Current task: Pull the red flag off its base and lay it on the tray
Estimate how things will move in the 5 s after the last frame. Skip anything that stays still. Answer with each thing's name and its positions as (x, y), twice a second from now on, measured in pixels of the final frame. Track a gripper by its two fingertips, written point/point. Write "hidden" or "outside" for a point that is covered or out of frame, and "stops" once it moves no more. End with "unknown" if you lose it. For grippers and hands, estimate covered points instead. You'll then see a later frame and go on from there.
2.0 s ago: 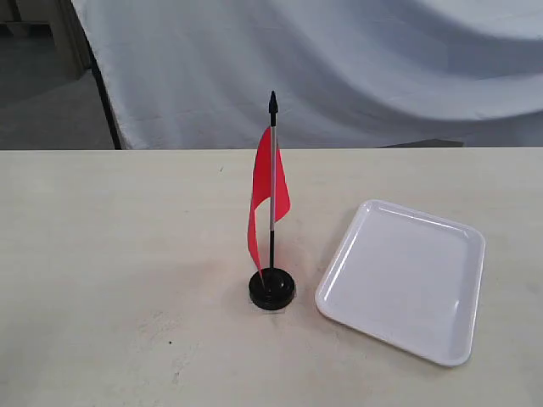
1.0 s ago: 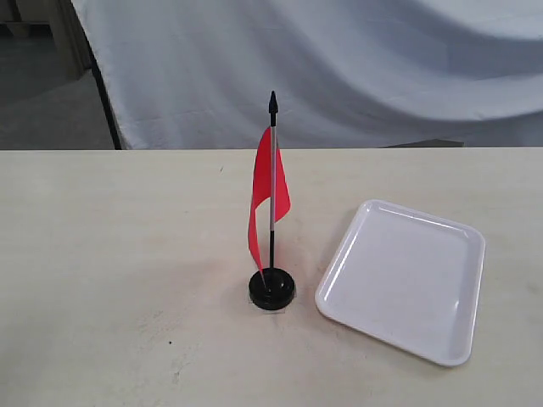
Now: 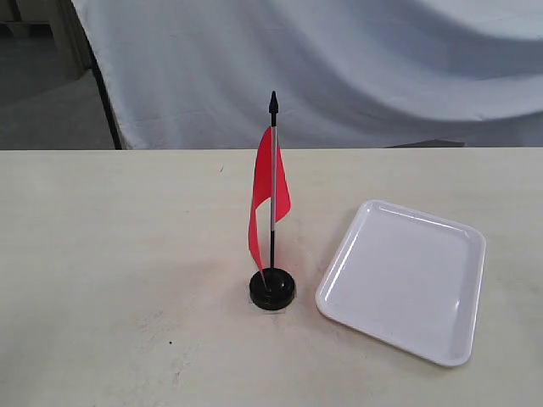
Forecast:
red flag with pole: (270, 190) (270, 190) (270, 190) (270, 190) (270, 190) (271, 185) (284, 179) (321, 179) (391, 190) (412, 234) (404, 251)
robot's right gripper: outside (378, 270)/(379, 270) (336, 288)/(393, 254) (276, 257)/(329, 217) (265, 247)/(316, 213) (261, 233)/(302, 207) (265, 229)/(267, 227) (336, 180)/(339, 179) (390, 240)/(394, 240) (417, 284)/(421, 286) (397, 285)/(434, 301)

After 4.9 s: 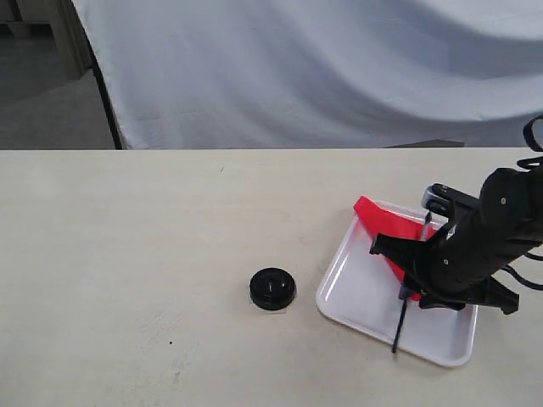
robot's right gripper: (404, 290)/(427, 300) (408, 227)/(450, 235) outside outside outside outside outside outside outside outside outside

